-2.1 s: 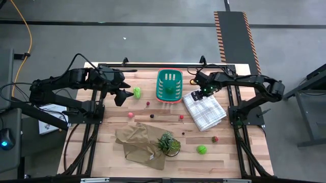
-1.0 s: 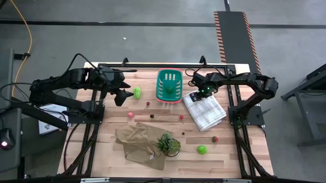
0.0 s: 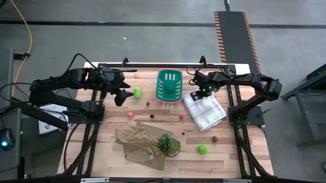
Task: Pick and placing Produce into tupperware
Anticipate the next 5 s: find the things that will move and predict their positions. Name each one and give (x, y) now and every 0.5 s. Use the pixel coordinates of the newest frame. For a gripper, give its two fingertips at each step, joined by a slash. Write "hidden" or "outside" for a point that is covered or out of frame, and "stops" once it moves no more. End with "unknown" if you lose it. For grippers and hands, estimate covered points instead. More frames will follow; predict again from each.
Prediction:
small red berry: hidden hidden hidden (182, 86) (175, 81) (170, 77) (167, 76) hidden hidden hidden hidden
robot's right gripper: (198, 98)/(201, 97) (194, 87)/(196, 86) (189, 87)/(191, 86) (180, 88)/(181, 86) (172, 84)/(174, 82) (170, 79)/(172, 76) (169, 80)/(172, 78) (169, 84)/(172, 82) stops

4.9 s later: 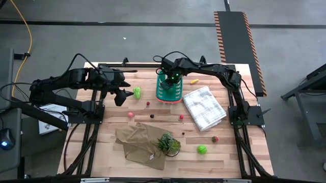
robot's left gripper: (130, 86)/(133, 93) (130, 86)/(133, 93) (130, 86)/(133, 93) (131, 87)/(133, 94) (131, 86)/(134, 93) (139, 94)/(142, 99) (138, 116)/(141, 122) (131, 114)/(134, 121) (132, 110)/(134, 118) stops
robot's right gripper: (168, 86)/(171, 83) (167, 84)/(170, 81) (170, 74)/(173, 70) (187, 81)/(190, 76) (203, 100)/(206, 98) (207, 111)/(208, 108) (213, 120)/(214, 116) (216, 125)/(218, 121) (219, 133)/(223, 132) (222, 137)/(227, 137) (218, 136)/(221, 133)

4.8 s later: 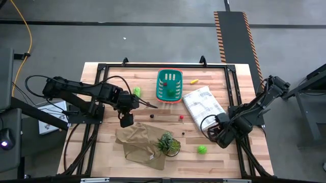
robot's right gripper: (217, 134)/(221, 133) (221, 139)/(221, 134) (222, 141)/(220, 135) (218, 141)/(217, 133) (217, 142)/(216, 135) (216, 143)/(215, 136) (216, 142)/(214, 135) (215, 140)/(214, 135) (214, 141)/(214, 137) (210, 140)/(209, 135) (199, 129)/(200, 123)

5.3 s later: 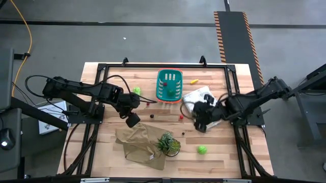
red strawberry with green top: hidden (184, 94) (176, 77) hidden hidden hidden hidden hidden hidden hidden (176, 82)
robot's left gripper: (132, 116)/(136, 122) (129, 115)/(131, 122) (137, 113)/(138, 121) (142, 95)/(146, 102) (129, 80)/(133, 87) (126, 81)/(130, 87) (126, 85)/(130, 91) stops
robot's right gripper: (193, 116)/(194, 111) (181, 95)/(184, 91) (173, 78)/(177, 76) (171, 77)/(173, 74) (169, 79)/(172, 77) (167, 82)/(169, 79) (166, 82)/(168, 79) (167, 87)/(170, 84) (168, 87)/(171, 84) (168, 87)/(171, 83) (167, 78)/(170, 74)

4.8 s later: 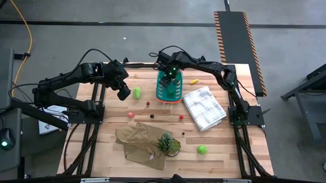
robot's right gripper: (165, 83)/(168, 79) (170, 78)/(173, 73) (176, 76)/(179, 71) (180, 77)/(183, 72) (194, 79)/(199, 77) (198, 70)/(203, 70) (193, 72)/(198, 74) (191, 76)/(196, 79) (192, 76)/(196, 80) (193, 78)/(196, 82) (192, 79)/(196, 83)

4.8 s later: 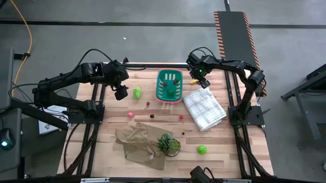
robot's right gripper: (193, 79)/(196, 83) (192, 79)/(196, 83) (191, 80)/(194, 84) (192, 80)/(195, 84) (193, 80)/(195, 83) (192, 81)/(195, 85) (192, 81)/(195, 84) (193, 82)/(194, 84) (192, 82)/(193, 83) (192, 76)/(193, 76) (184, 59)/(185, 60)

